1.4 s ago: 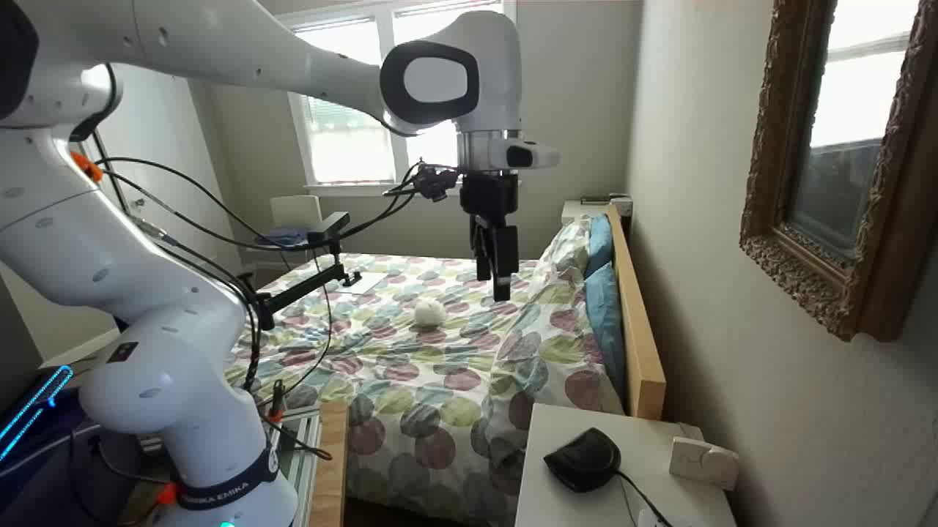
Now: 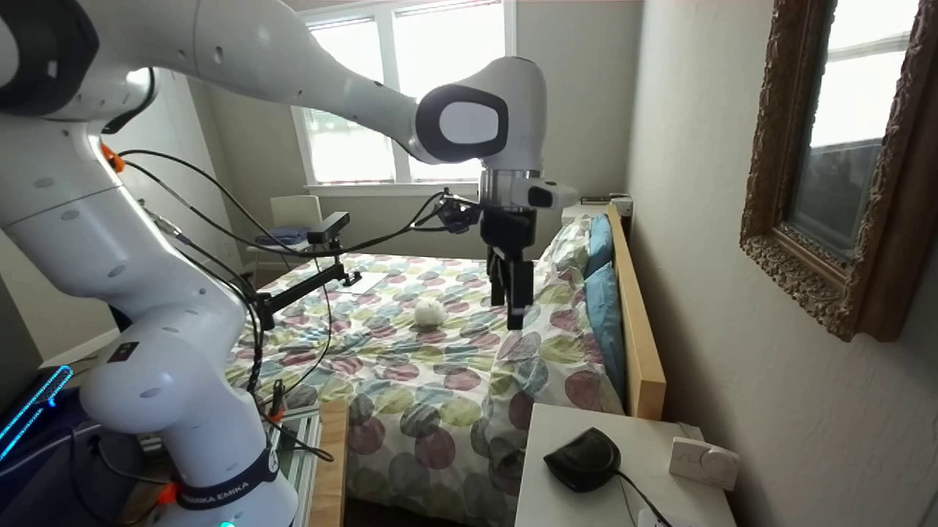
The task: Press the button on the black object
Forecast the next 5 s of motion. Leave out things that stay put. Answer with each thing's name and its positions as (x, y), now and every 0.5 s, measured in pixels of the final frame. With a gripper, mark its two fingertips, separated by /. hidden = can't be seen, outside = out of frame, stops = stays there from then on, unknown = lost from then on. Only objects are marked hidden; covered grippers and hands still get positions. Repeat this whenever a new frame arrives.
gripper: (515, 329)/(500, 307) (542, 358)/(532, 339) (560, 375)/(557, 369) (573, 378)/(573, 377) (573, 387)/(573, 387) (587, 402)/(587, 402) (604, 407)/(604, 407) (610, 422)/(610, 422) (607, 431)/(607, 431) (600, 436)/(600, 435) (601, 437)/(600, 437)

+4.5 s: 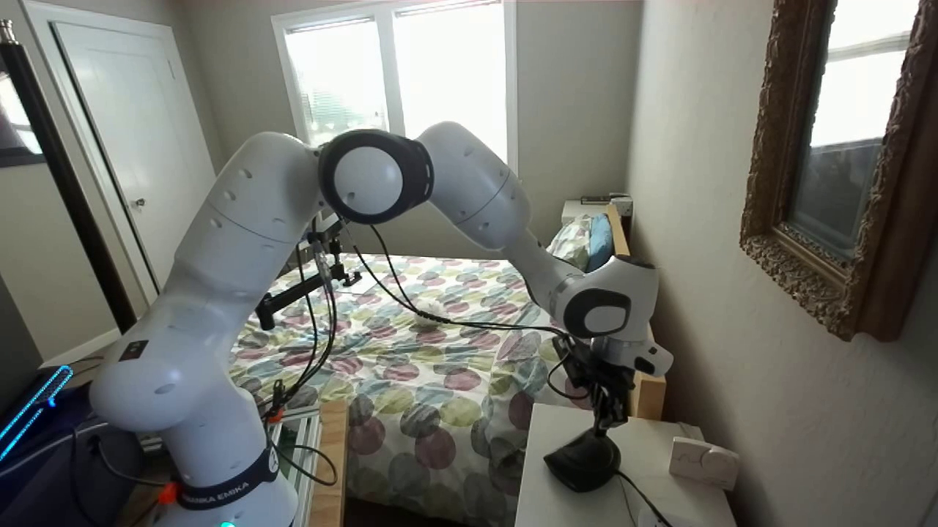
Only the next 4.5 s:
gripper: (600, 436)/(599, 436) (601, 437)/(601, 437) (602, 437)/(602, 437) (602, 437)/(602, 437) (603, 438)/(603, 438) (603, 417)/(602, 417) (606, 374)/(606, 373) (596, 366)/(592, 358) (588, 349)/(583, 332) (586, 345)/(582, 327)

